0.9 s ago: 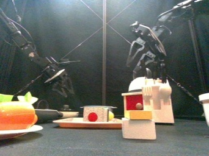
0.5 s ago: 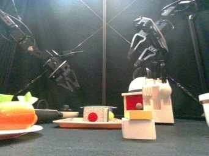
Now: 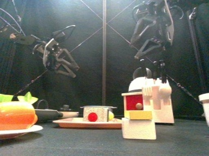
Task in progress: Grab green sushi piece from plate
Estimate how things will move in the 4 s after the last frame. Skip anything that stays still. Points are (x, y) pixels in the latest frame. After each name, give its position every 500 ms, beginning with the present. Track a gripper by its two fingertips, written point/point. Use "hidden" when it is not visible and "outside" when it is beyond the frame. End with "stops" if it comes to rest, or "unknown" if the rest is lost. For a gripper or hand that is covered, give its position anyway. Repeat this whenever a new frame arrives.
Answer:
left gripper: (78, 68)/(75, 77) (72, 62)/(72, 74) (67, 54)/(67, 68) (52, 54)/(54, 66) (51, 58)/(52, 68) (52, 56)/(53, 67) (53, 53)/(53, 65) stops
right gripper: (131, 45)/(136, 58) (115, 60)/(122, 70) (106, 78)/(115, 82) (100, 86)/(111, 88) (96, 75)/(106, 78) (97, 81)/(108, 83) (99, 92)/(111, 92) (100, 101)/(112, 101) (97, 109)/(111, 109)

